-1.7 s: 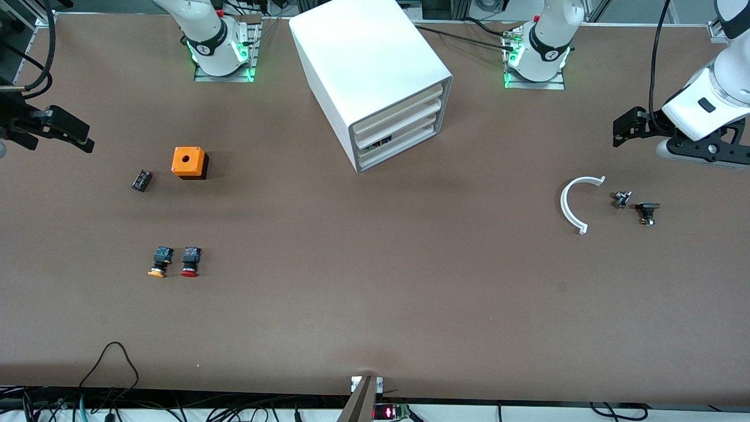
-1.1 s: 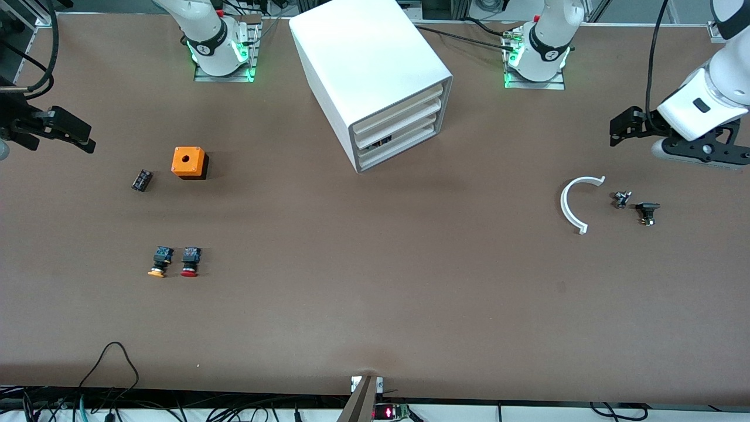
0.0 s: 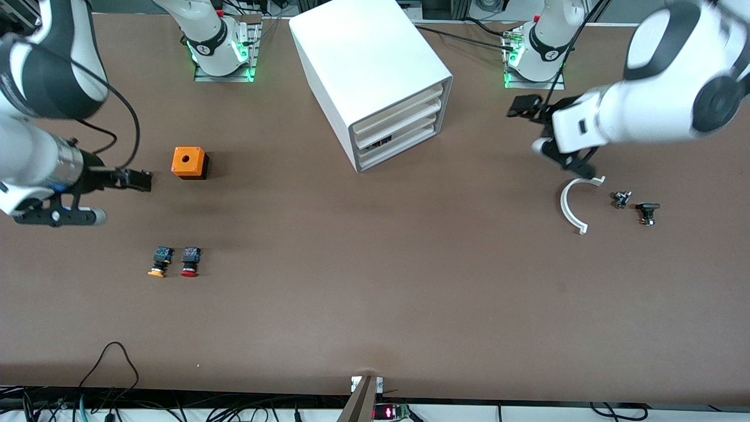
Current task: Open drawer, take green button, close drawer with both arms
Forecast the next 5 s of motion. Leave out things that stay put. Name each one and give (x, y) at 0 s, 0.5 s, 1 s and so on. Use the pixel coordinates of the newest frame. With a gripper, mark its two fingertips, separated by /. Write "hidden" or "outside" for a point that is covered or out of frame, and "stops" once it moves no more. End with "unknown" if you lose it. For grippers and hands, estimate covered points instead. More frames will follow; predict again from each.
green push button: (379, 143) (379, 143) (379, 143) (379, 143) (379, 143) (379, 144) (381, 147) (401, 176) (416, 197) stops
white drawer: (382, 115) (382, 115) (382, 115) (382, 115) (382, 115) (383, 116) (384, 118) (402, 142) (416, 161) stops
robot's left gripper: (511, 113)/(542, 131) (468, 143)/(487, 163) (430, 139)/(439, 158) (415, 134)/(418, 148) (406, 129)/(408, 137) (403, 127)/(403, 130) (405, 133)/(405, 135) (429, 168)/(430, 171) (445, 185)/(446, 188) (450, 184)/(454, 196) (469, 183)/(476, 201)
robot's right gripper: (104, 185)/(147, 187) (124, 205)/(165, 205) (167, 203)/(209, 197) (197, 194)/(239, 190) (235, 183)/(276, 185) (277, 173)/(314, 187) (308, 174)/(334, 200) (329, 177)/(348, 207) (368, 187)/(384, 217) (394, 192)/(407, 221) (411, 195)/(423, 222)

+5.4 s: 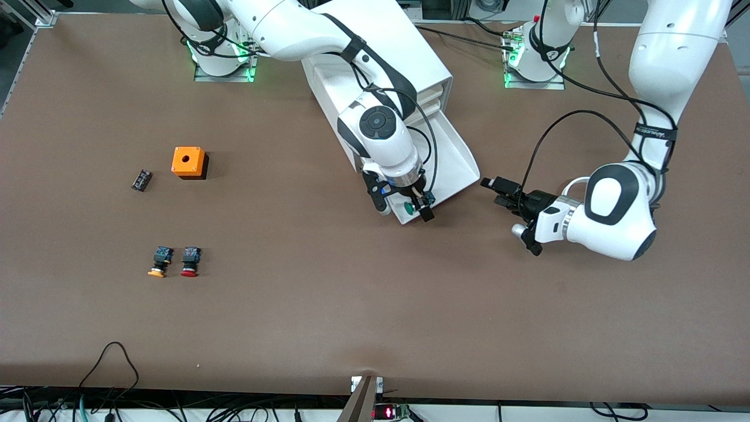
green push button: (420, 202) (420, 202) (420, 202) (414, 206) (390, 218) (343, 234) (280, 253) (244, 261) (237, 263) (230, 266) (226, 268)
white drawer: (420, 165) (420, 165) (420, 165) (420, 165) (420, 165) (420, 165) (420, 165) (417, 162) (410, 153) (402, 143) (395, 134)
robot's left gripper: (482, 182)/(494, 198) (490, 181)/(510, 194) (501, 185)/(531, 196) (541, 203)/(582, 216) (530, 215)/(572, 218) (478, 234)/(512, 222) (449, 224)/(476, 208) (443, 217)/(469, 202) (439, 215)/(464, 200) (417, 197)/(444, 184) (405, 177)/(432, 164)
robot's right gripper: (416, 192)/(429, 217) (421, 186)/(434, 210) (426, 193)/(432, 204) (423, 195)/(429, 207) (398, 205)/(406, 217) (345, 219)/(358, 228) (273, 236)/(289, 241) (225, 247)/(243, 248) (202, 248)/(219, 247) (203, 257)/(219, 256) (220, 258)/(234, 258)

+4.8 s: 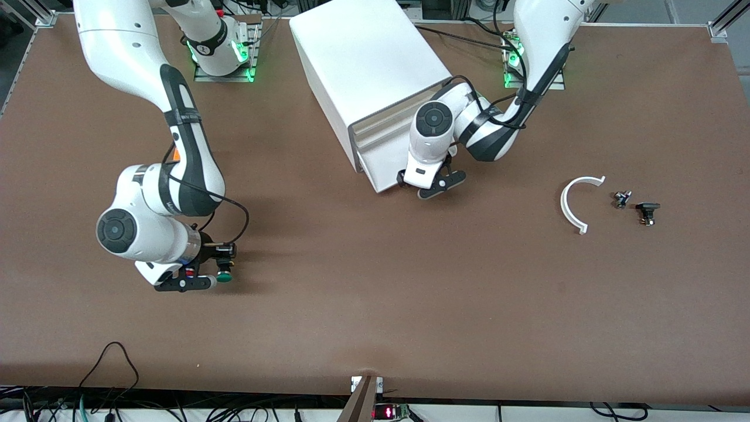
white drawer: (397, 137) (391, 128) (385, 120) stops
robot's left gripper: (408, 182)/(435, 169) (401, 168)/(428, 155) (395, 157)/(422, 145) (392, 150)/(419, 138) (390, 147)/(417, 136) (394, 149)/(422, 137) (415, 165)/(448, 155) (460, 179)/(500, 177) (536, 179)/(583, 186) (608, 158)/(655, 168) (609, 150)/(655, 155)
robot's right gripper: (217, 255)/(231, 255) (222, 260)/(237, 260) (200, 267)/(232, 268) (157, 270)/(188, 270) (131, 258)/(164, 259) (99, 224)/(136, 222) (68, 174)/(113, 176) (55, 134)/(103, 136) (64, 131)/(114, 132) stops

